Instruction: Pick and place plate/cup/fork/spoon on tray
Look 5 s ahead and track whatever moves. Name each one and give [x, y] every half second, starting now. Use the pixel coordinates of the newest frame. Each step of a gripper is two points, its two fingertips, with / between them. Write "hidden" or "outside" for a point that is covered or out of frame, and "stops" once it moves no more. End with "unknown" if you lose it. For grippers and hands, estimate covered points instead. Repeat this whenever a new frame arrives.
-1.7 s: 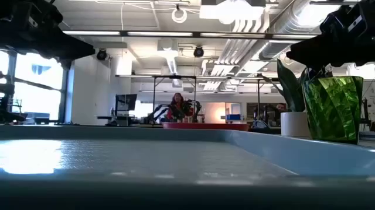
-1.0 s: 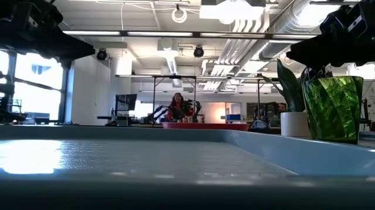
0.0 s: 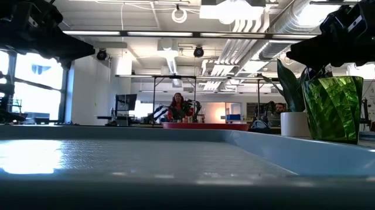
robot's right gripper: [288, 52]/[285, 57] [288, 52]/[285, 57] [288, 51]/[285, 57] [288, 52]/[285, 57] [286, 49]/[283, 55] [286, 13]/[284, 21] [292, 16]/[293, 23] [312, 39]/[314, 45] [322, 58]/[323, 63] [327, 70]/[330, 73] [330, 81]/[333, 85]

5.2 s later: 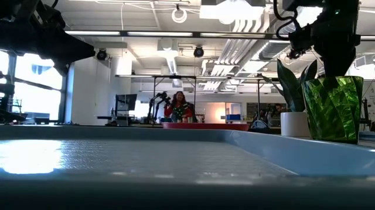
green faceted cup: [333, 109] [333, 109] [318, 97] [302, 84] [263, 47] [227, 18] [216, 32] [208, 54] [206, 71] [205, 88] [203, 102]
robot's right gripper: [330, 88]/[332, 90] [333, 100]/[335, 99] [335, 99]/[336, 99] [314, 80]/[314, 80] [269, 43]/[269, 43] [243, 17]/[243, 17] [230, 31]/[230, 31] [223, 50]/[223, 50] [222, 72]/[222, 72] [217, 87]/[217, 87] [216, 89]/[216, 89]

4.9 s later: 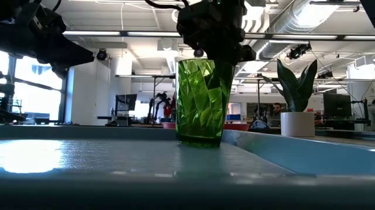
robot's left gripper: [94, 59]/[93, 56] [94, 59]/[93, 56] [94, 59]/[93, 56] [94, 59]/[93, 56] [94, 60]/[93, 57] [96, 69]/[96, 61] [97, 62]/[98, 53] [105, 51]/[109, 42] [114, 57]/[120, 51] [122, 75]/[129, 70] [123, 94]/[130, 90]
robot's right gripper: [216, 89]/[216, 89] [215, 88]/[216, 89] [209, 87]/[213, 89] [207, 71]/[212, 73] [189, 37]/[194, 41] [180, 10]/[185, 14] [194, 11]/[199, 15] [201, 22]/[204, 25] [213, 25]/[215, 27] [219, 29]/[221, 30] [220, 29]/[221, 30]

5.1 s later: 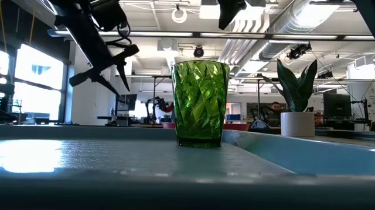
robot's left gripper: [121, 96]/[129, 91] [116, 101]/[124, 97] [108, 112]/[117, 109] [119, 99]/[124, 98] [121, 92]/[126, 91] [109, 94]/[118, 93] [109, 93]/[117, 92] [105, 97]/[113, 97] [105, 114]/[113, 115] [108, 122]/[116, 123] [108, 122]/[116, 122]
robot's right gripper: [220, 29]/[222, 30] [224, 36]/[226, 36] [229, 41]/[230, 41] stops

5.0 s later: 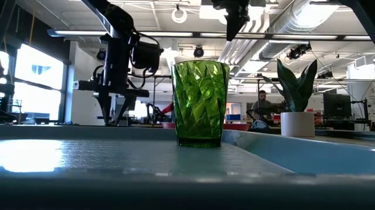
fork with peach handle: hidden hidden hidden hidden [127, 125] [132, 116] [139, 100] [137, 100] [125, 88] [91, 77] [56, 68]
robot's left gripper: [108, 122]/[116, 122] [106, 129]/[114, 129] [110, 131]/[116, 131] [112, 130]/[113, 130] [118, 128]/[120, 128] [137, 119]/[139, 118] [140, 99]/[142, 99] [134, 103]/[135, 102] [124, 88]/[126, 87] [94, 80]/[96, 78] [50, 70]/[51, 68]
robot's right gripper: [228, 42]/[229, 42] [228, 42]/[229, 42] [227, 41]/[228, 42] [227, 41]/[228, 42] [227, 41]/[228, 42] [227, 42]/[228, 42] [227, 42]/[229, 42] [227, 42]/[229, 42] [227, 42]/[229, 42] [224, 39]/[226, 40] [220, 33]/[222, 35]

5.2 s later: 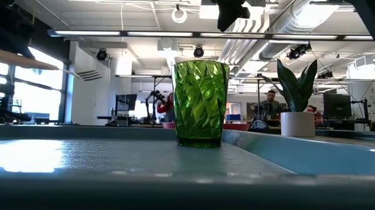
fork with peach handle: [41, 65] [23, 70] [26, 70] [23, 85] [24, 92] [33, 107] [35, 122] [38, 128] [43, 130] [48, 138] [49, 139]
robot's left gripper: [26, 64]/[28, 61] outside outside outside outside [0, 105]/[5, 100] [6, 122]/[12, 116] [25, 136]/[30, 130] [22, 138]/[31, 129] [16, 140]/[29, 127] [32, 106]/[42, 94]
robot's right gripper: [219, 30]/[221, 32] [217, 24]/[219, 26] [215, 17]/[218, 20] [212, 13]/[216, 17] [212, 11]/[215, 15] stops

